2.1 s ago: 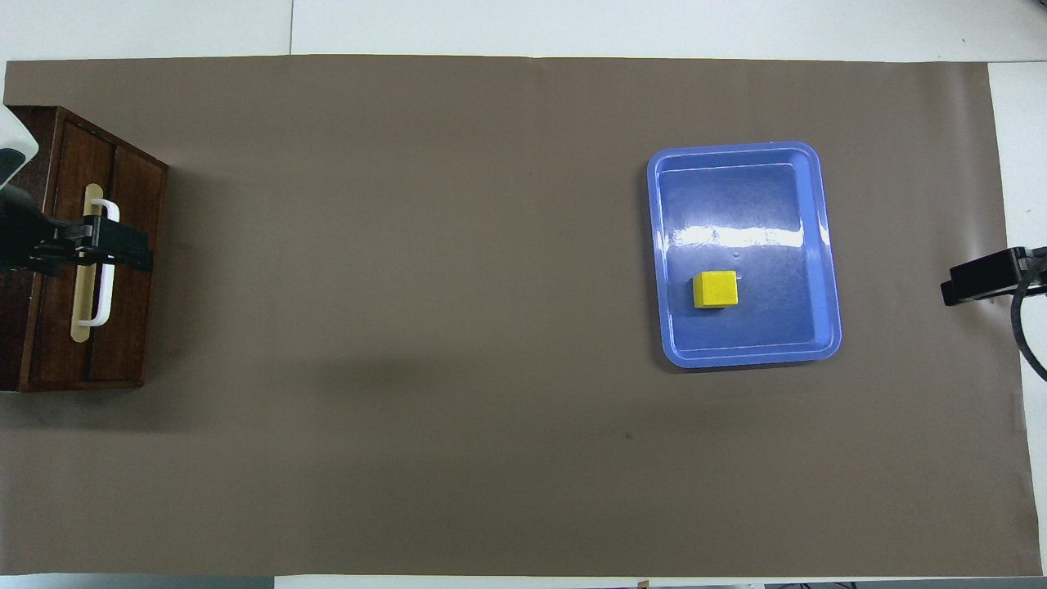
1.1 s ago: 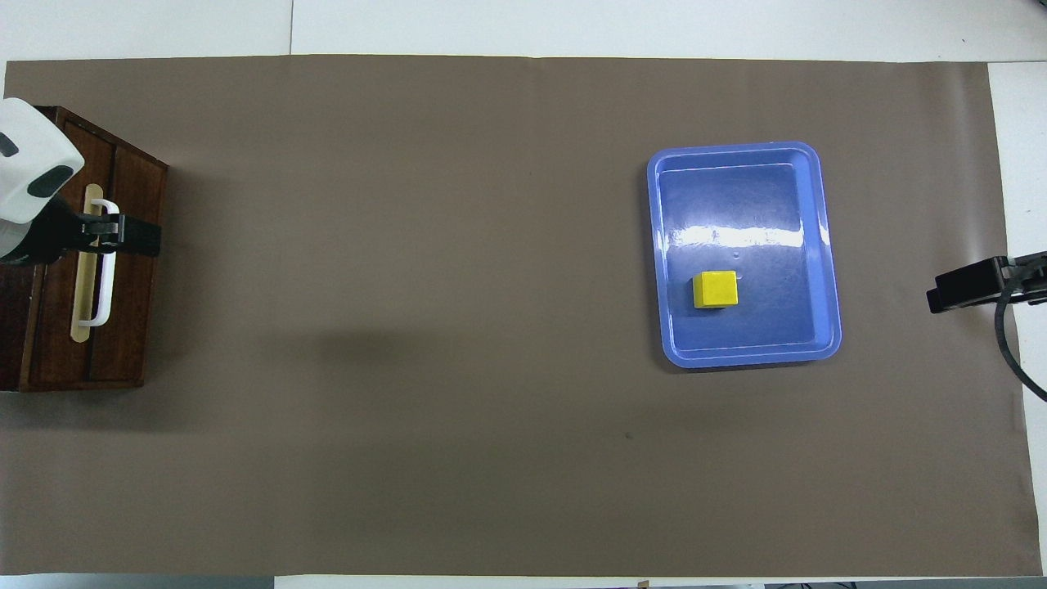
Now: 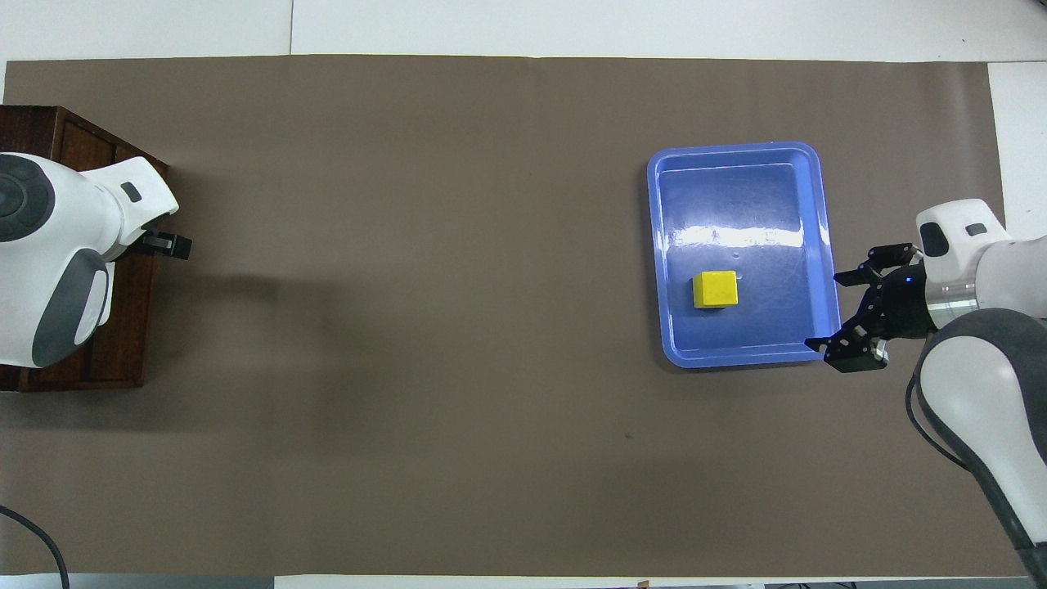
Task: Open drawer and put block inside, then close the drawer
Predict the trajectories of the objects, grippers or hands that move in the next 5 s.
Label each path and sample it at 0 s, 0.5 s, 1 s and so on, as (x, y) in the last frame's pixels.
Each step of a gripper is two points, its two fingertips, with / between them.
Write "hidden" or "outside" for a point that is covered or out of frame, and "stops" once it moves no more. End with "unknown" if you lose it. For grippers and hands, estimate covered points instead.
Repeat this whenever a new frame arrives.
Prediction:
yellow block: (715, 290) (715, 290) (715, 290) (715, 290) (715, 290) (715, 290) (715, 290) (715, 290) (714, 287) (702, 269) (674, 250)
wooden drawer with white handle: (23, 257) (45, 257) (89, 257) (128, 257) stops
robot's left gripper: (167, 245)/(93, 230) (179, 247)/(106, 234) (287, 240)/(219, 239) (295, 243)/(227, 244) (282, 209)/(207, 226) (264, 179)/(204, 232) (269, 176)/(224, 241) (262, 178)/(249, 254) (262, 179)/(261, 255) (263, 179)/(266, 254) (272, 181)/(278, 256)
robot's right gripper: (826, 281)/(804, 342) (772, 271)/(769, 333) (754, 265)/(755, 328) (729, 260)/(734, 319) (724, 259)/(732, 317) (722, 260)/(730, 318) (719, 260)/(728, 318) (718, 264)/(726, 319) (715, 275)/(720, 308) (708, 248)/(711, 284) (637, 228)/(639, 269)

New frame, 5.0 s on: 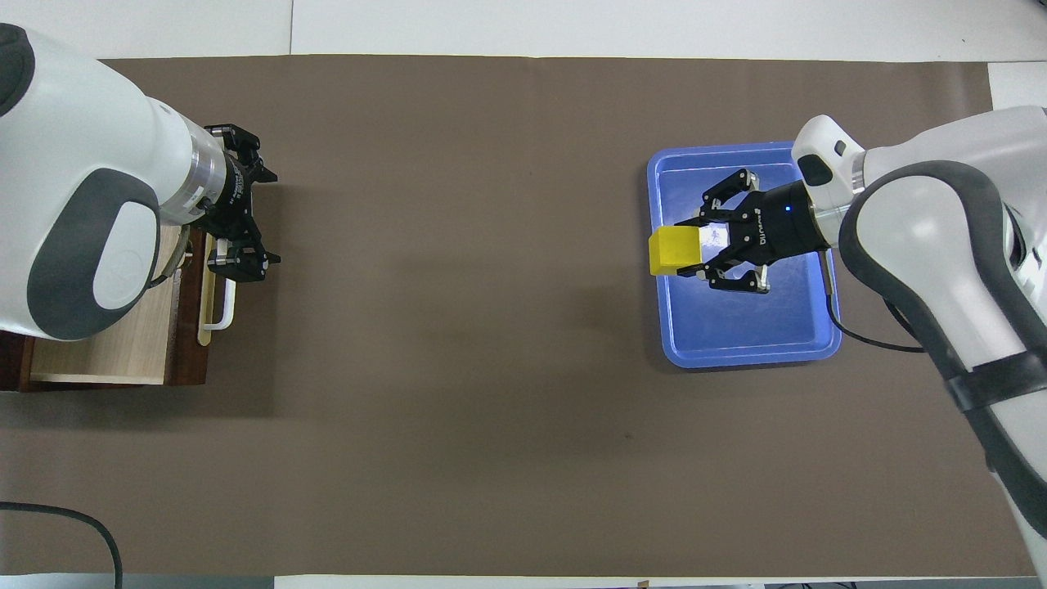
yellow block: (674, 250) (565, 256) (496, 263) (472, 268) (473, 268) (470, 269) (468, 270) (467, 271) (427, 255) (309, 220) (113, 206)
robot's left gripper: (273, 181)/(278, 256) (347, 209)/(355, 281) (413, 240)/(416, 310) (438, 244)/(442, 314) (449, 234)/(453, 306) (463, 251)/(464, 300) (463, 253)/(464, 298) (461, 257)/(462, 300) (450, 250)/(451, 292) (299, 197)/(299, 240) (104, 187)/(97, 232)
robot's right gripper: (636, 228)/(638, 269) (526, 236)/(524, 279) (481, 248)/(479, 292) (480, 246)/(478, 290) (480, 246)/(478, 290) (472, 247)/(469, 291) (472, 247)/(470, 291) (482, 227)/(476, 301) (481, 228)/(475, 304) (509, 225)/(502, 300) (562, 216)/(556, 291)

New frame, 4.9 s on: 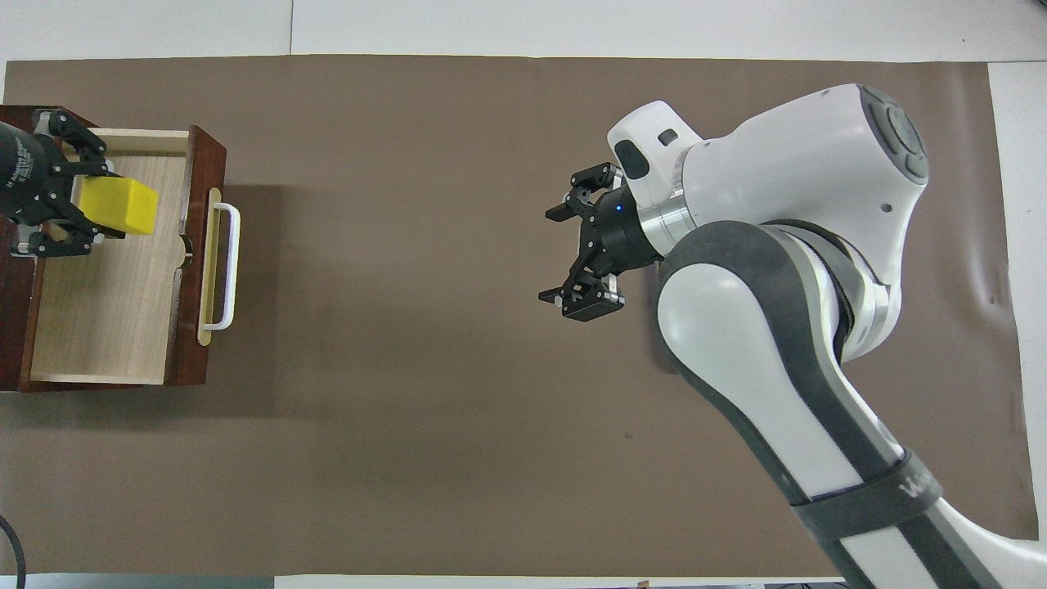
yellow block: (119, 205) (73, 218) (124, 256) (138, 260) (131, 260) hidden hidden hidden hidden hidden hidden
wooden drawer with white handle: (128, 257) (128, 257) (128, 257) (128, 257) (128, 257) (87, 257) (44, 257) (23, 257) stops
robot's left gripper: (121, 185)/(115, 231) (92, 214)/(86, 255) (115, 230)/(108, 273) (140, 176)/(130, 251) (213, 211)/(199, 276) (178, 210)/(159, 275) (74, 208)/(58, 275) (93, 183)/(54, 250) (183, 242)/(102, 275) (183, 258)/(98, 277) (177, 274)/(90, 282)
robot's right gripper: (551, 218)/(545, 293) (687, 186)/(666, 257) (797, 208)/(748, 262) (902, 247)/(831, 278) (1002, 290)/(910, 295) outside/(954, 293) stops

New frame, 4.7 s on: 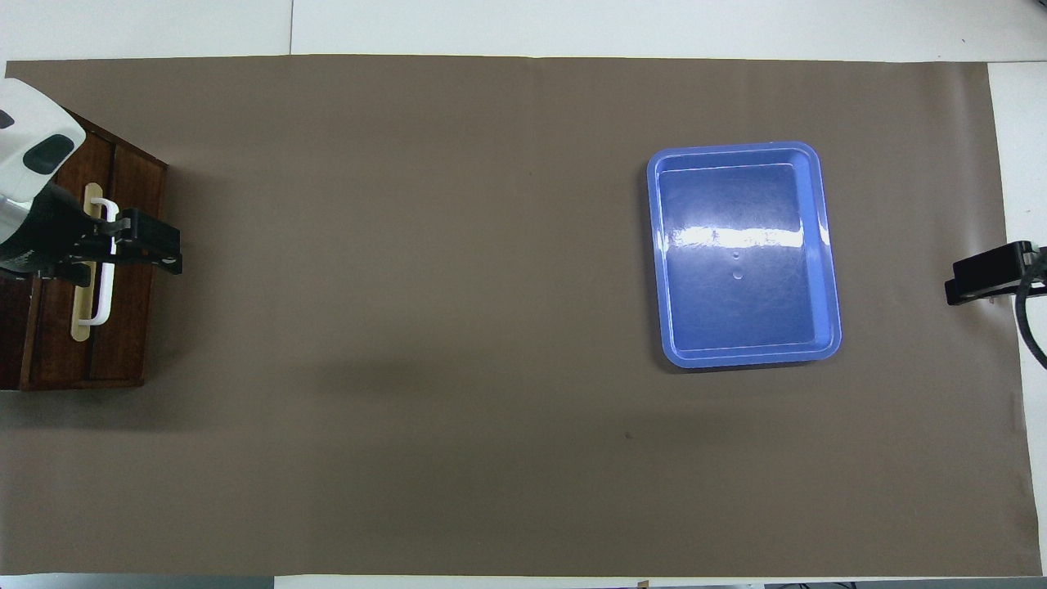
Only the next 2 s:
robot's left gripper: (172, 263)/(85, 275) (185, 285)/(97, 288) (188, 288)/(100, 287) (159, 284)/(71, 282) (159, 266)/(70, 264)

